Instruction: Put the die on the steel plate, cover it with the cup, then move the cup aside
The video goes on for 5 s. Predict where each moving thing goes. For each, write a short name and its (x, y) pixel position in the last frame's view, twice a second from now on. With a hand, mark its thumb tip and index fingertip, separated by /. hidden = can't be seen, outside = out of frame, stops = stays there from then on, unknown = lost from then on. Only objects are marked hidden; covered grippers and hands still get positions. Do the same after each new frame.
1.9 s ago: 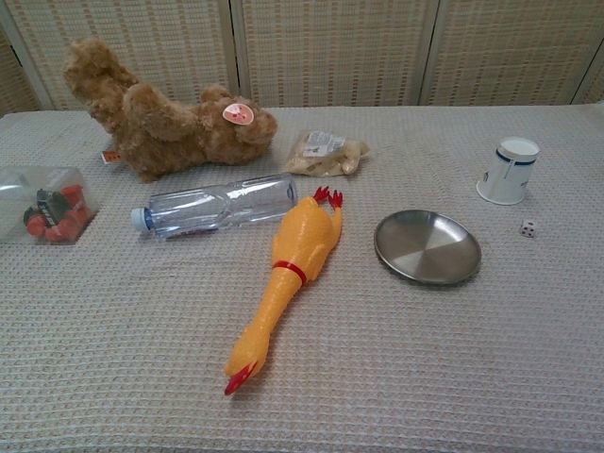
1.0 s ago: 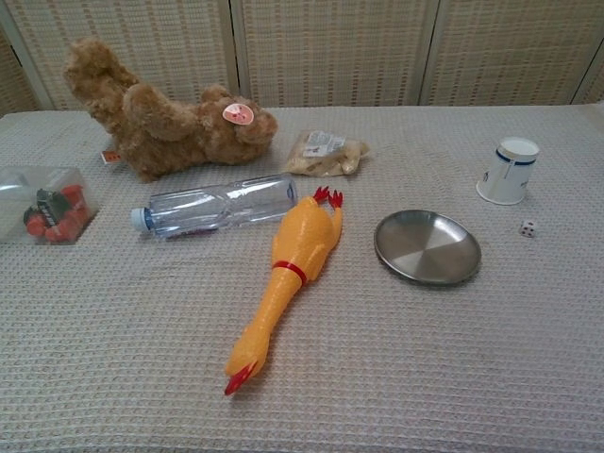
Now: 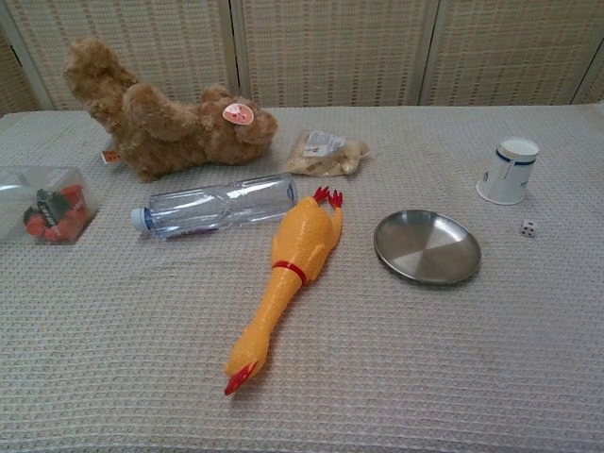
small white die: (528, 228) (528, 228) (528, 228) (528, 228) (528, 228) (527, 227) (524, 226) (518, 225) (493, 226) (463, 230) (447, 235)
black and silver robot hand: outside outside (587, 229)/(586, 217) (550, 237)/(553, 226) (539, 232)/(536, 219) (531, 230)/(527, 216) (529, 231)/(523, 217) (525, 233)/(517, 218) (500, 235)/(495, 217) (472, 235)/(463, 218) (461, 228)/(437, 189)

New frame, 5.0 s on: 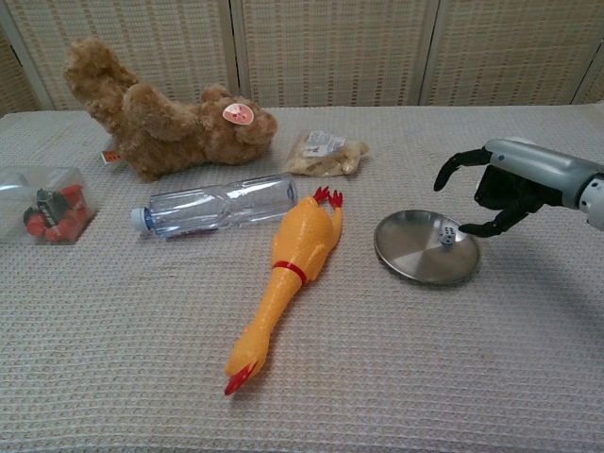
white paper cup with blue stripe: (508, 173) (508, 173) (508, 173) (506, 172) (491, 167) (448, 187) (427, 213) (421, 227) (431, 216) (427, 226) (428, 228)
black and silver robot hand: (461, 228)/(437, 189) (510, 154)/(488, 80) (536, 157)/(521, 96) (516, 167)/(504, 121) (492, 165)/(486, 129) (451, 183)/(442, 149) (428, 209)/(416, 175) (419, 227)/(406, 195) (428, 221)/(415, 189) (427, 229)/(413, 197) (428, 231)/(414, 199)

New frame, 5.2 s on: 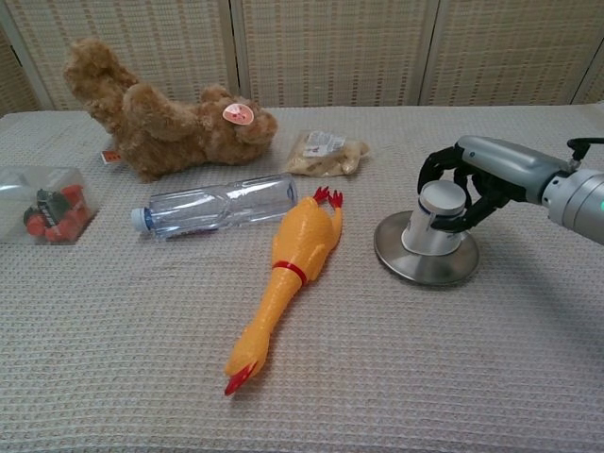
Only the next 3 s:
white paper cup with blue stripe: (436, 219) (423, 243) (429, 217) (487, 190) (550, 188) (549, 204) (524, 217)
black and silver robot hand: (433, 225)/(420, 193) (422, 245)/(407, 213) (429, 222)/(415, 189) (486, 198)/(474, 160) (548, 196)/(539, 158) (573, 203)/(560, 147) (591, 203)/(569, 114)

